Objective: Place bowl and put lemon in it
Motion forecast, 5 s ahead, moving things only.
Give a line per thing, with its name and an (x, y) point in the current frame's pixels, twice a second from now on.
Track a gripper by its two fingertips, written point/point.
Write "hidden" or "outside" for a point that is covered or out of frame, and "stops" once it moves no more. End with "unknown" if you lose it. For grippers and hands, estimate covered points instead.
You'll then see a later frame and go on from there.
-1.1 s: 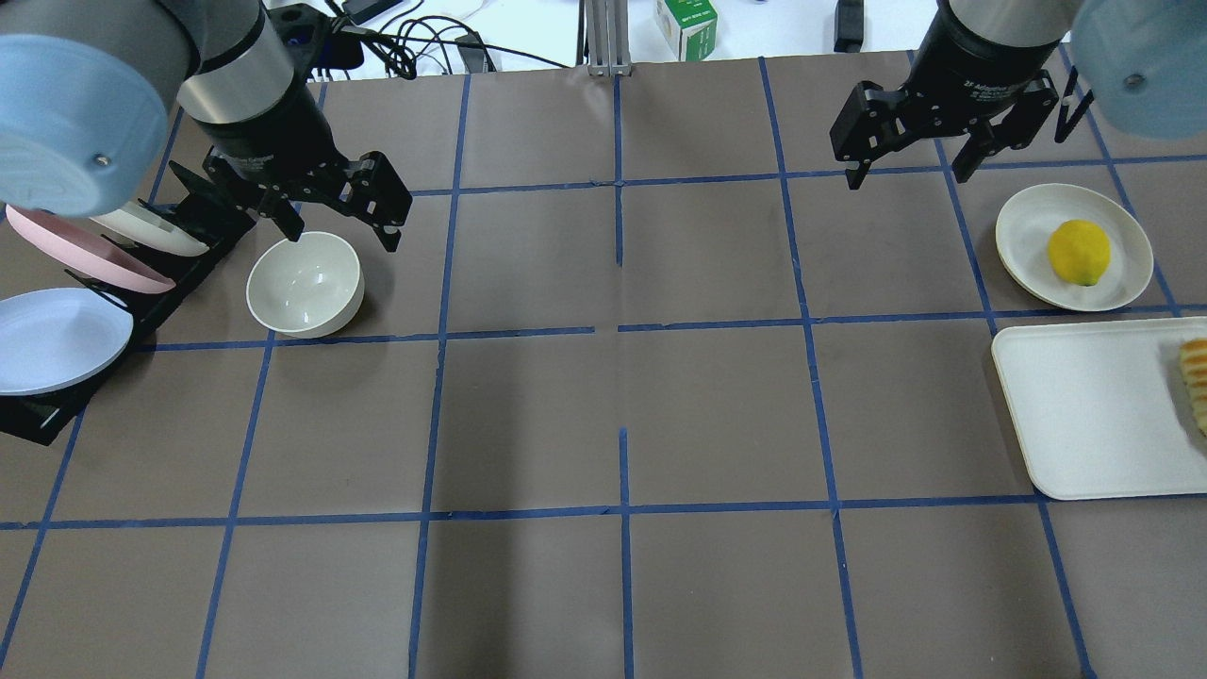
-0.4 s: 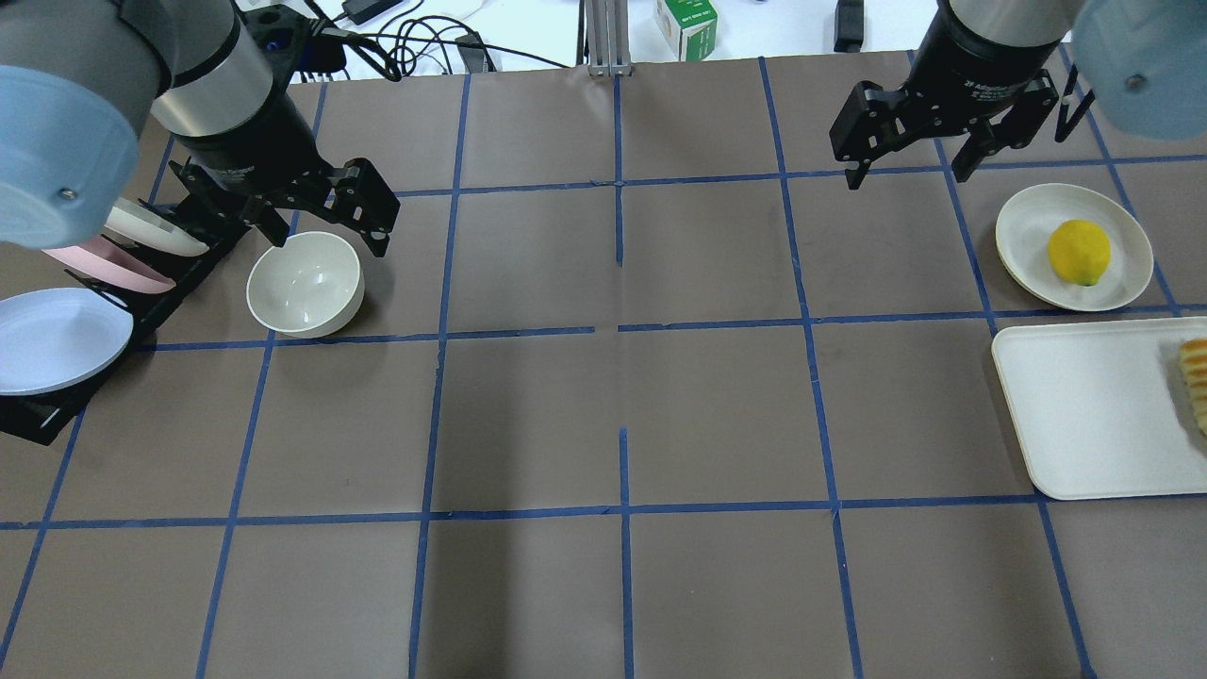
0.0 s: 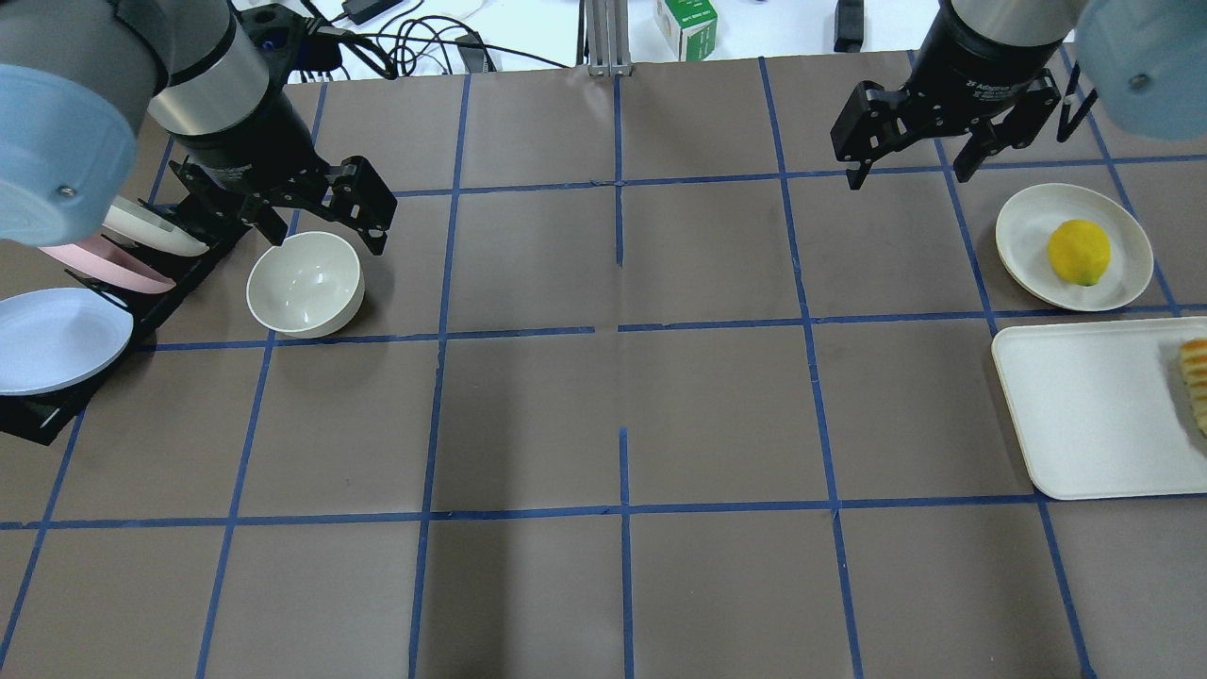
white bowl: (305, 285) (305, 285) (305, 285) (305, 285) (305, 285) (305, 285) (305, 285) (328, 272) (372, 248) (512, 248) (592, 276)
yellow lemon: (1079, 253) (1079, 253) (1079, 253) (1079, 253) (1079, 253) (1079, 253) (1082, 250) (1117, 228) (1178, 194) (1146, 178) (989, 174)
robot's left gripper: (288, 239)/(379, 246) (292, 239)/(382, 246) (292, 242)/(382, 250) (253, 240)/(339, 241) (185, 252)/(260, 243) (189, 288)/(255, 275) (231, 308)/(280, 293) (275, 298)/(275, 298) (316, 265)/(316, 265) (470, 263)/(470, 263) (548, 292)/(548, 292)
robot's right gripper: (854, 184)/(952, 178) (880, 180)/(975, 172) (1104, 178)/(1195, 165) (1174, 177)/outside (1105, 214)/(1177, 205) (1060, 245)/(1123, 239) (1057, 256)/(1098, 252) (1082, 228)/(1122, 223) (1156, 194)/(1205, 187) (1127, 185)/(1183, 177) (964, 173)/(1021, 167)

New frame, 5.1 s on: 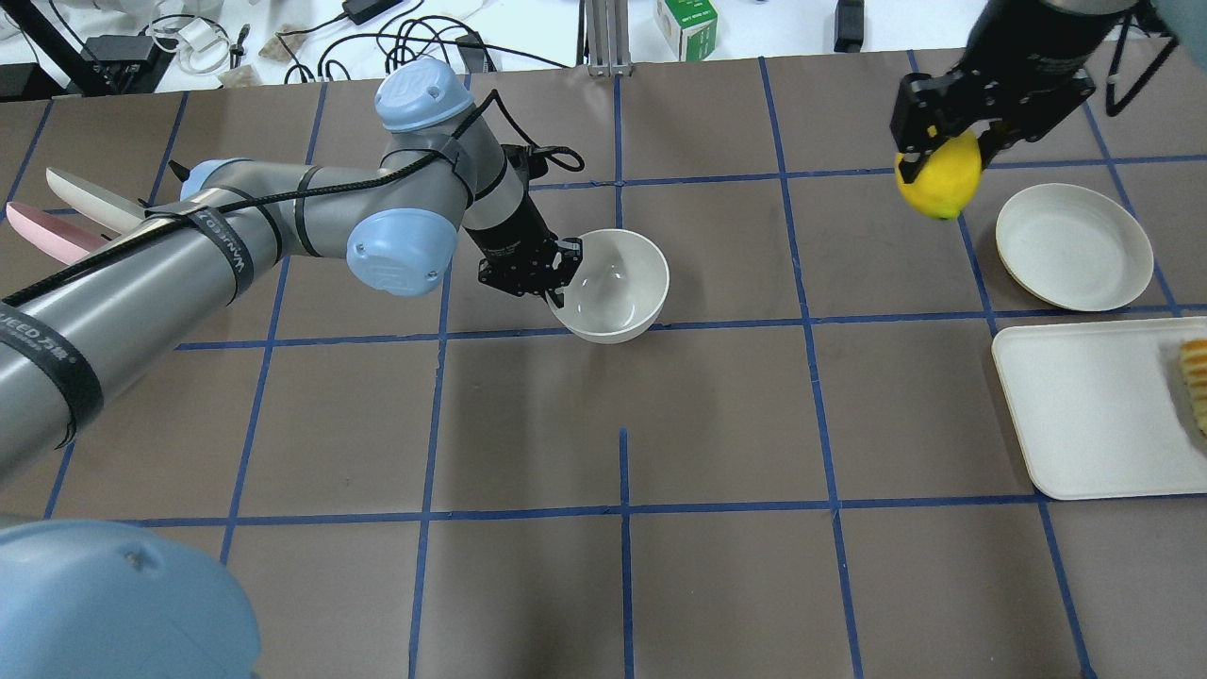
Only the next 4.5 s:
yellow lemon: (939, 174) (821, 199) (727, 219) (658, 242) (614, 278) (612, 303) stops
robot's left gripper: (557, 300)/(557, 300) (564, 312)/(564, 312) (496, 272)/(550, 261) (355, 212)/(429, 205) (284, 202)/(370, 199) (256, 215)/(350, 211) (248, 239)/(344, 236) stops
robot's right gripper: (915, 177)/(973, 172) (791, 211)/(847, 209) (693, 223)/(745, 222) (632, 242)/(679, 240) (585, 276)/(627, 272) (593, 310)/(633, 305) (588, 303)/(645, 296) (611, 255)/(692, 249) (768, 208)/(868, 210) (823, 219)/(927, 212)

